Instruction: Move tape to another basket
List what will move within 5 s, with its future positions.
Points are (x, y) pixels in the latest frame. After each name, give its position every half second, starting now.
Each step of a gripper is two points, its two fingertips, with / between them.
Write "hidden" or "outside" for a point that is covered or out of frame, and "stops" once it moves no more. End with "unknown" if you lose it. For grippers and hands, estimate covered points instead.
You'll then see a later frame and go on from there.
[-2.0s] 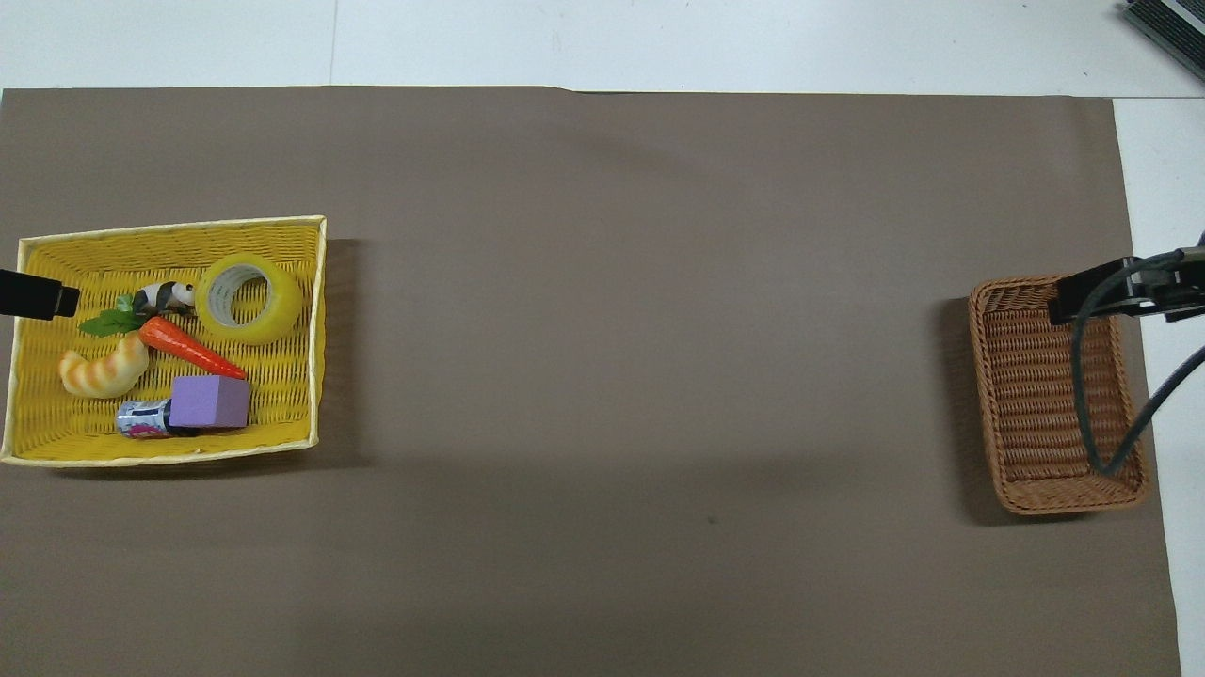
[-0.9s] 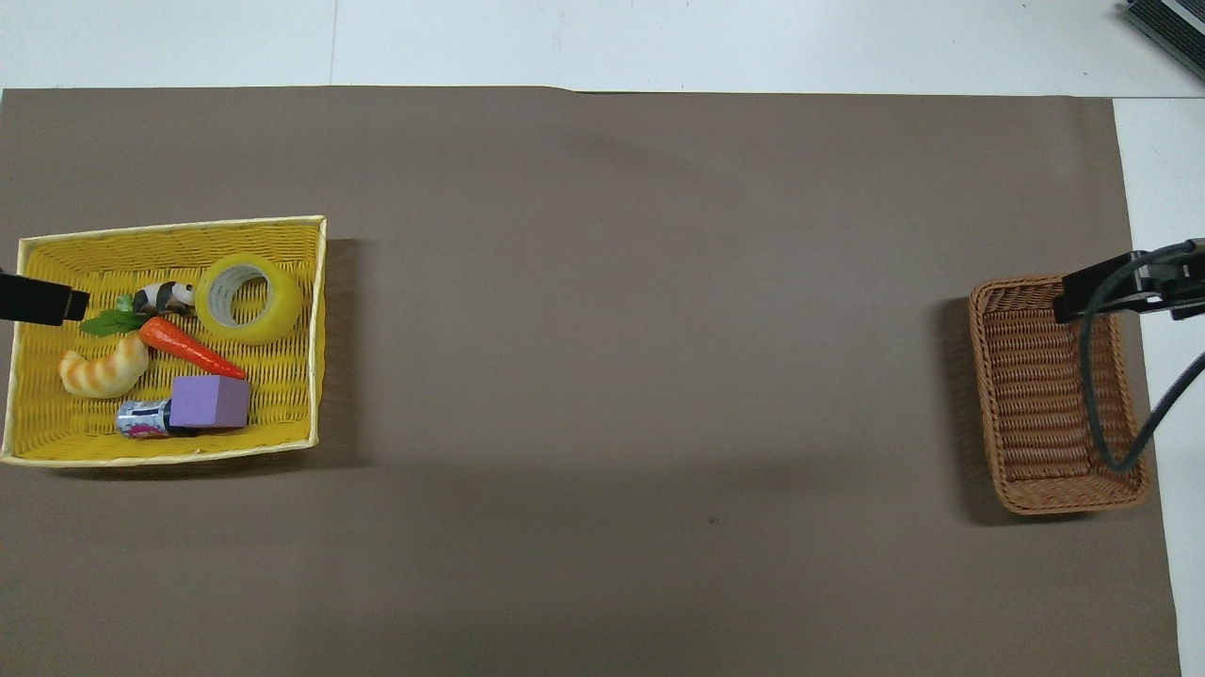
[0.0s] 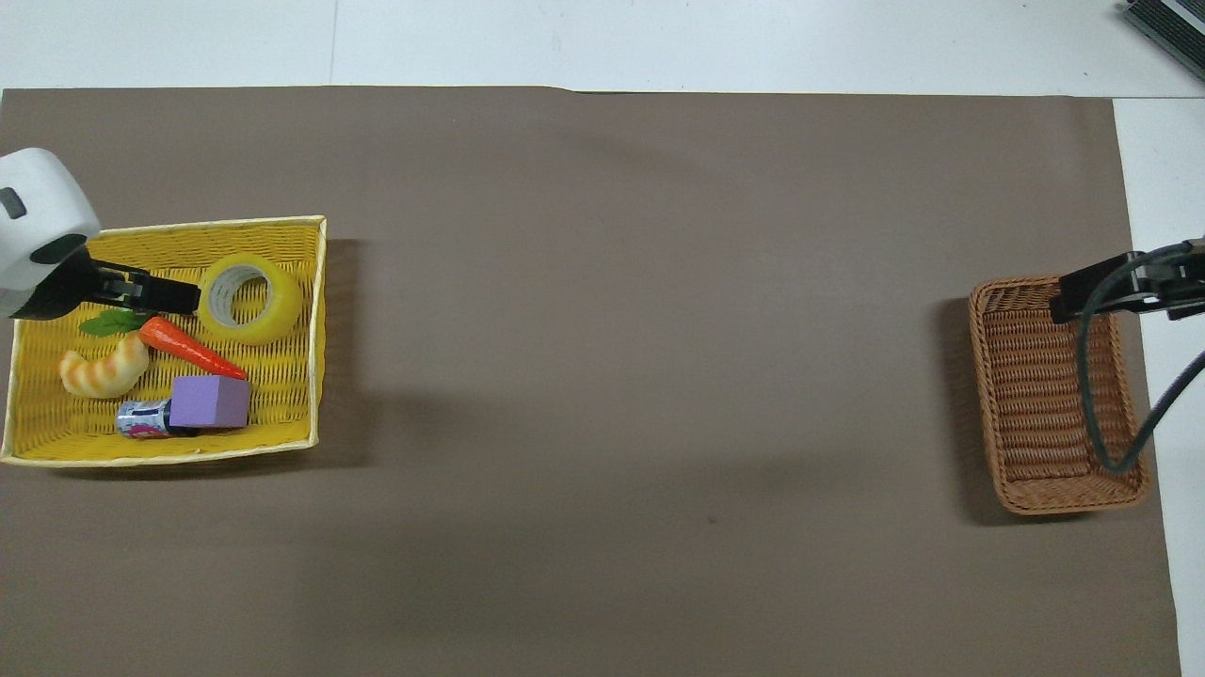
yellow tape roll: (248, 299) (248, 299) (248, 299) (244, 299) (247, 294) (304, 285) (383, 290) (481, 299) (564, 329) (585, 335) (590, 336)
robot's left gripper: (199, 299)/(111, 282) (230, 306)/(154, 296) (228, 295)/(164, 290) (213, 295)/(196, 293) (194, 284)/(177, 281) (320, 286)/(302, 285) (421, 290)/(404, 292) (502, 319)/(485, 321) (555, 336)/(539, 339) stops
robot's right gripper: (1170, 305)/(1061, 309) (1168, 307)/(1059, 311) (1155, 306)/(1047, 306) (1141, 317)/(1035, 318) (1077, 328)/(986, 325) (968, 337)/(895, 330) (835, 329)/(775, 326) (733, 322)/(671, 326) (689, 326)/(626, 327) (668, 331)/(607, 328) (638, 341)/(605, 339)

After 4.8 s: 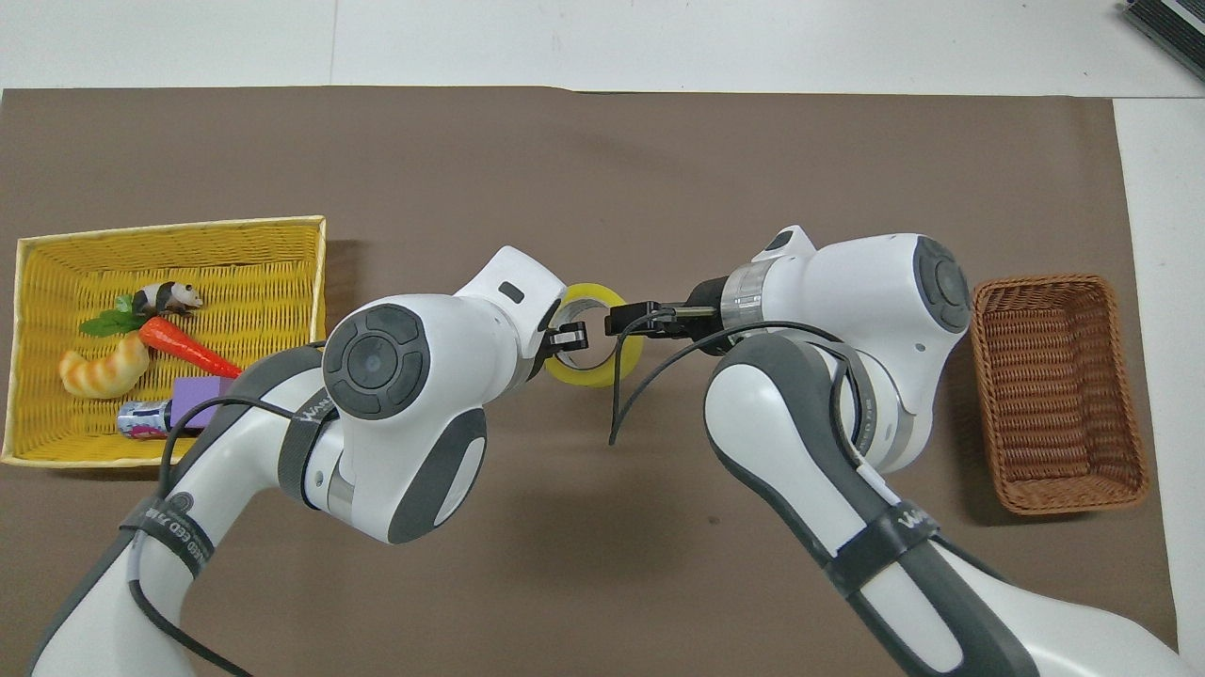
yellow tape roll: (587, 335) (594, 338) (599, 340) (609, 364) (662, 375) (727, 351) (839, 330) (1057, 367) (1094, 410) (1085, 423) (1083, 420)
robot's left gripper: (560, 338)/(543, 341) (565, 340)/(548, 343) (570, 344)/(554, 347) (580, 340)/(538, 347) (559, 307)/(487, 324) (406, 280)/(324, 281) (237, 254)/(138, 236) (154, 266)/(43, 244) (137, 267)/(26, 246) stops
robot's right gripper: (653, 337)/(600, 334) (632, 345)/(612, 343) (629, 352)/(623, 352) (635, 373)/(630, 373) (678, 388)/(674, 388) (797, 344)/(793, 344) (969, 339)/(964, 339) (1098, 372)/(1093, 372) (1135, 407)/(1132, 407) (1154, 398)/(1094, 409) (1136, 348)/(1052, 359)

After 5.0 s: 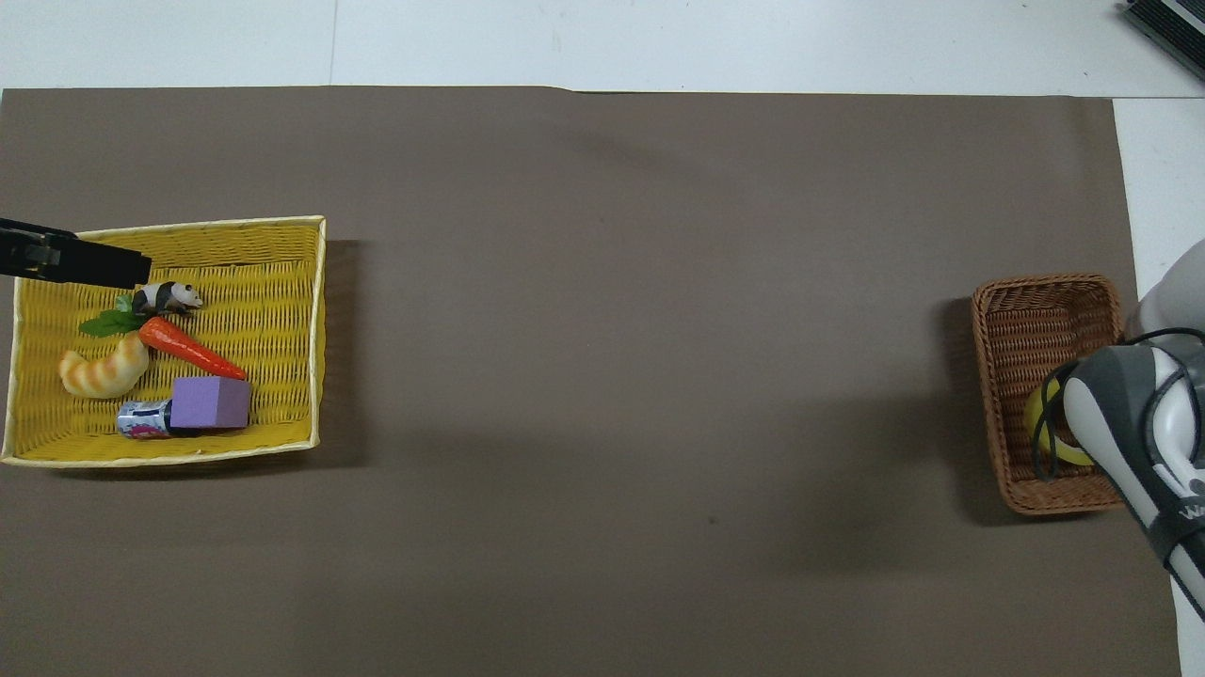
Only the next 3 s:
robot's right gripper: (1131, 344)/(1048, 354) (1155, 257)/(1064, 258) (1151, 264)/(1047, 265) (1176, 277)/(1065, 279) (1177, 275)/(1067, 276) (1186, 275)/(1076, 275) (1191, 283)/(1080, 282)

